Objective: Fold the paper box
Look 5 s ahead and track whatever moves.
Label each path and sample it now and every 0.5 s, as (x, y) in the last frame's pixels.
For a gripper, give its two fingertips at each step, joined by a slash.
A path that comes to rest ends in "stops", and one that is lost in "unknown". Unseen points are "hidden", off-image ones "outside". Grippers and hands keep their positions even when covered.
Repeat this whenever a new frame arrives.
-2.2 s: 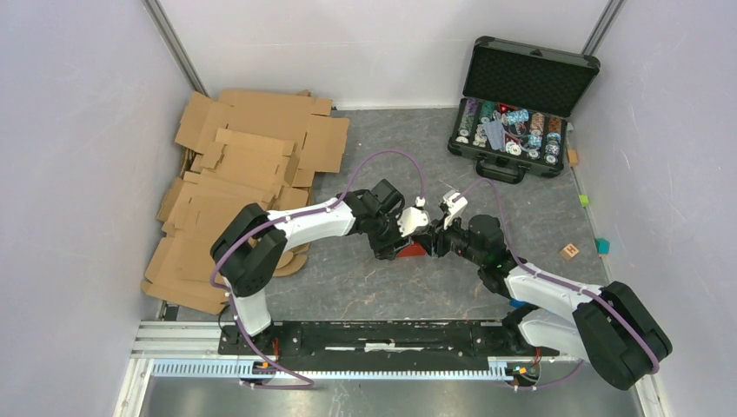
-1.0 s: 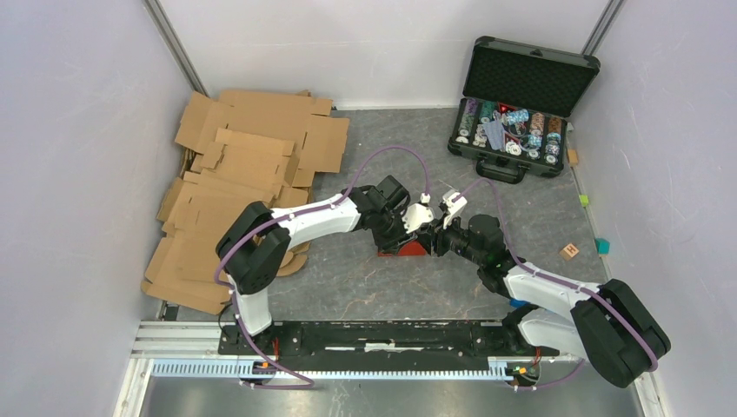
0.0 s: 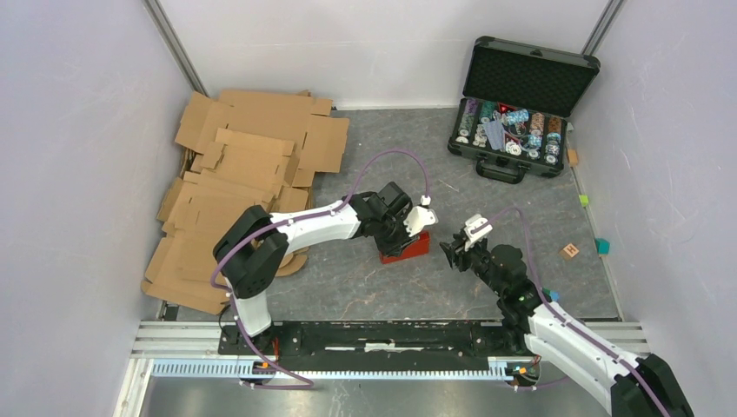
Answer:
robot's right gripper: (440, 242)/(451, 235) (439, 238)/(449, 229) (431, 232)/(437, 225) (426, 232)/(428, 229) stops

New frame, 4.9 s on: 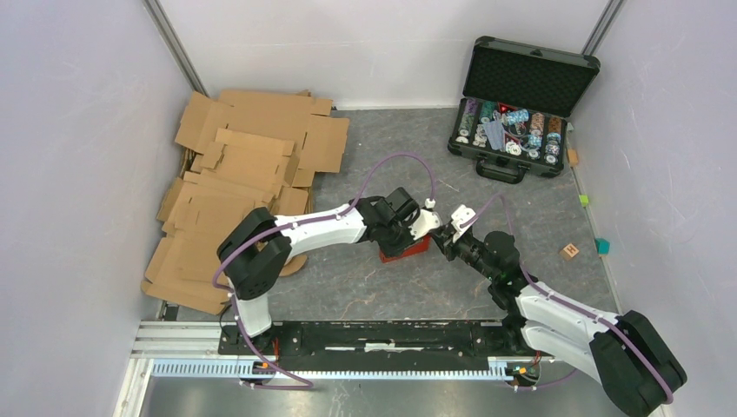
robot's right gripper: (427, 229)/(429, 227) (425, 231)/(431, 225) (424, 234)/(429, 228) (424, 236)/(427, 232) (424, 235)/(425, 235) (421, 241)/(429, 232) (421, 233)/(434, 223) (424, 237)/(433, 230) (423, 241)/(432, 234) stops

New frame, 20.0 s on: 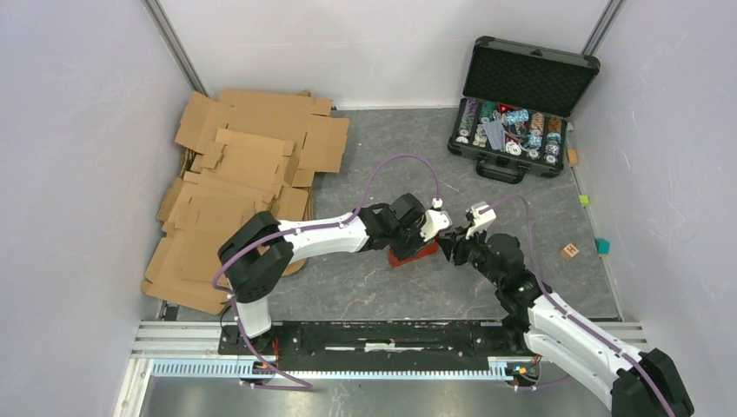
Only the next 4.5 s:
robot's right gripper: (437, 237)/(444, 234) (449, 230)/(461, 227) (451, 226)/(465, 229) (437, 231)/(448, 234) (436, 229)/(447, 232) (437, 228)/(444, 231) (439, 230)/(446, 231) (440, 229)/(455, 224) (440, 239)/(450, 232) (441, 236)/(447, 232)

